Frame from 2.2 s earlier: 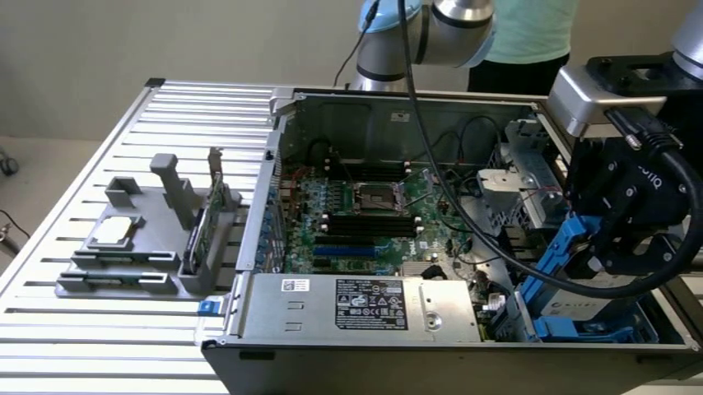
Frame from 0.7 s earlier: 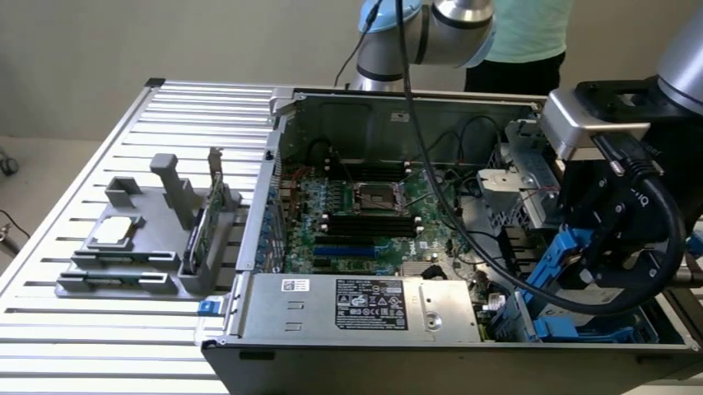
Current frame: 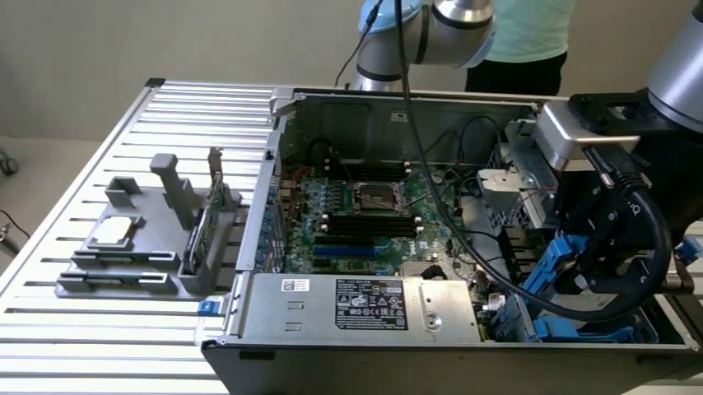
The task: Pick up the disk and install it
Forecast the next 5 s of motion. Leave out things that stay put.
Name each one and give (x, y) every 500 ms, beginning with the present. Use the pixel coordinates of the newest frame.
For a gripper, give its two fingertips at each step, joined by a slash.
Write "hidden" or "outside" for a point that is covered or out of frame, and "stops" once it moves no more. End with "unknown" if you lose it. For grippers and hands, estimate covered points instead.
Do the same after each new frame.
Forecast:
hard disk in blue caddy: (585, 290) (582, 294) (579, 297) (576, 300) (569, 310) (561, 323) stops
gripper: (554, 272)/(563, 293) (551, 275)/(560, 296) (548, 279)/(557, 300) (546, 282)/(554, 302) (544, 284)/(552, 304) (543, 281)/(554, 308) (544, 281)/(555, 308) (553, 278)/(565, 305) (565, 274)/(576, 298) (570, 278)/(576, 292) (570, 278)/(576, 292)

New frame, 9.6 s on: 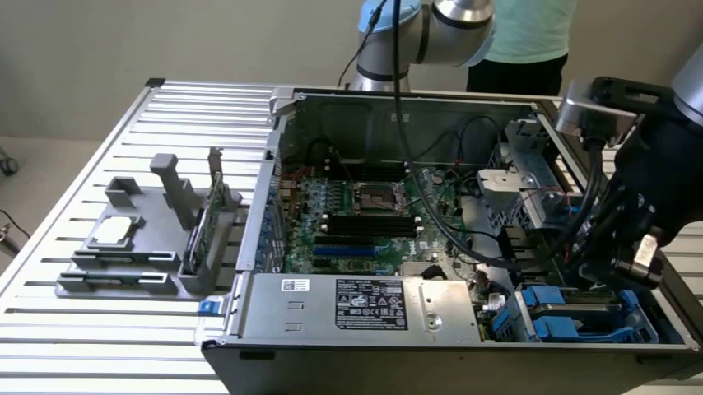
gripper: (573, 276)/(572, 288) (574, 276)/(571, 287) (575, 276)/(571, 286) (575, 276)/(570, 285) (576, 276)/(570, 285) (577, 275)/(569, 284) (579, 274)/(570, 282) (581, 272)/(572, 279) (586, 268)/(576, 274) (596, 263)/(585, 269) (621, 262)/(611, 268)

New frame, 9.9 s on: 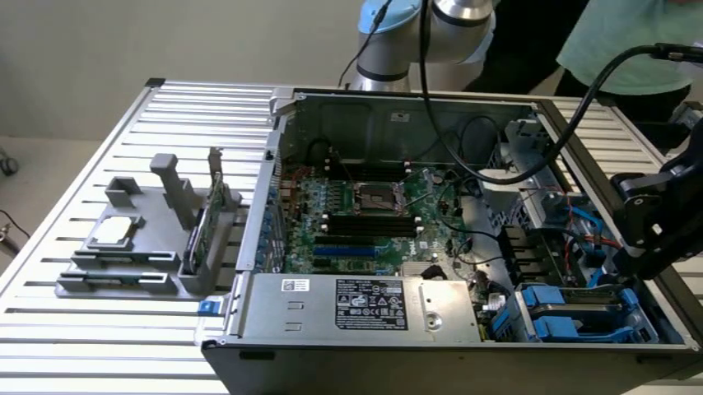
gripper: (632, 275)/(617, 274) (632, 275)/(616, 273) (631, 274)/(615, 271) (631, 274)/(615, 271) (629, 275)/(613, 271) (624, 275)/(608, 271) (621, 270)/(605, 266) (621, 269)/(605, 265) (620, 269)/(604, 265) (611, 268)/(596, 263) (610, 269)/(580, 260)

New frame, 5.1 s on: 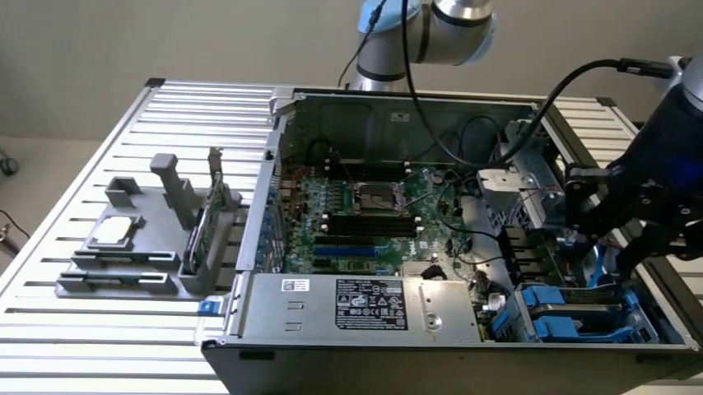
gripper: (610, 269)/(578, 260) (617, 271)/(568, 256) (615, 272)/(565, 257) (617, 273)/(567, 257) (619, 273)/(568, 257) (611, 273)/(579, 262) (610, 274)/(588, 266) (614, 277)/(592, 269) (618, 284)/(596, 276) stops

